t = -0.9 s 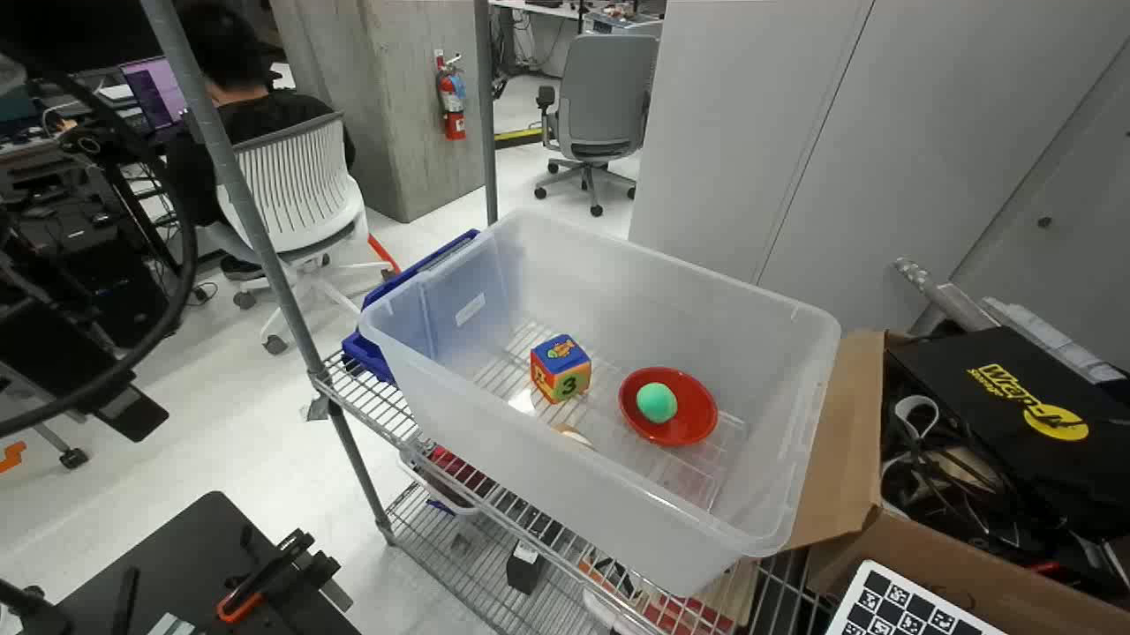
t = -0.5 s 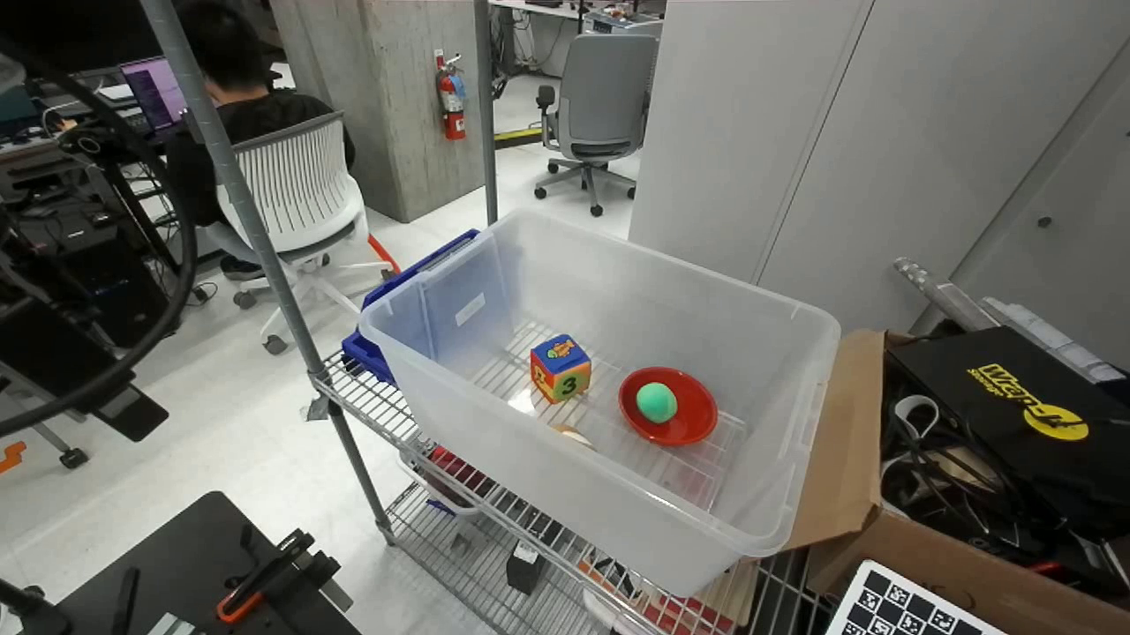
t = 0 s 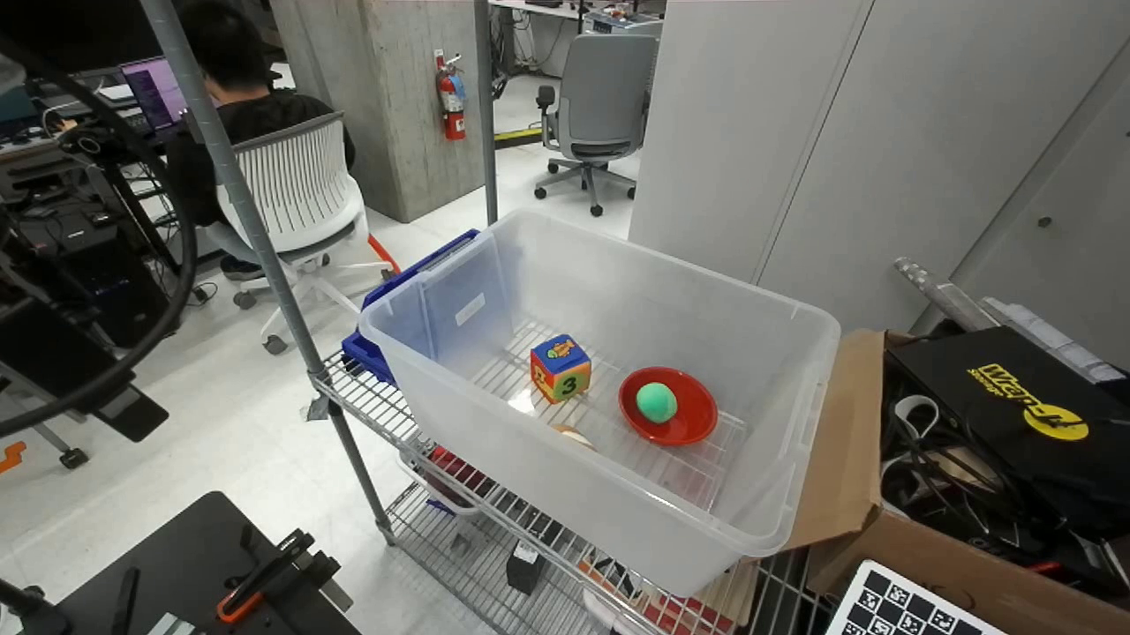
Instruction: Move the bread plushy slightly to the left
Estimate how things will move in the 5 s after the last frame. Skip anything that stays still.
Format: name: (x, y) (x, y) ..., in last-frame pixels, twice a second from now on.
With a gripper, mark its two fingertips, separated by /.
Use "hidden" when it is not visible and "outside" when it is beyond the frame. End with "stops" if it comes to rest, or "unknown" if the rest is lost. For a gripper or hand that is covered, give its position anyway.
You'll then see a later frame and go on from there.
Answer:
bread plushy: (569, 443) (569, 443) (569, 443) (569, 443) (569, 443) (569, 443) (569, 443) (570, 442) (567, 434) (548, 415) (514, 393)
gripper: (152, 424)/(87, 386) (262, 385)/(200, 350) (464, 303)/(408, 266) (590, 310)/(540, 275) (607, 351)/(572, 313) (617, 411)/(588, 371) (605, 460)/(577, 420) (581, 463)/(562, 437) (587, 453)/(583, 447) (561, 422)/(557, 419) (517, 383)/(512, 380)

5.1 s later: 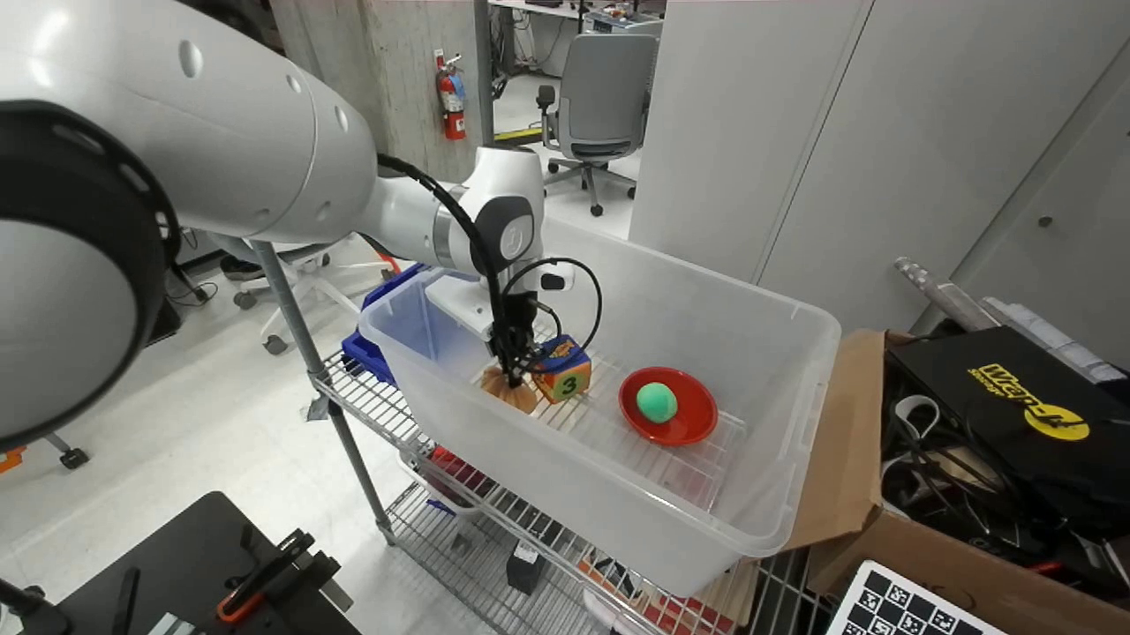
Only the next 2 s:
gripper: (515, 385)/(511, 382) (524, 395)/(520, 392) (516, 399)/(512, 396) (517, 403)/(500, 389) (512, 374)/(482, 348)

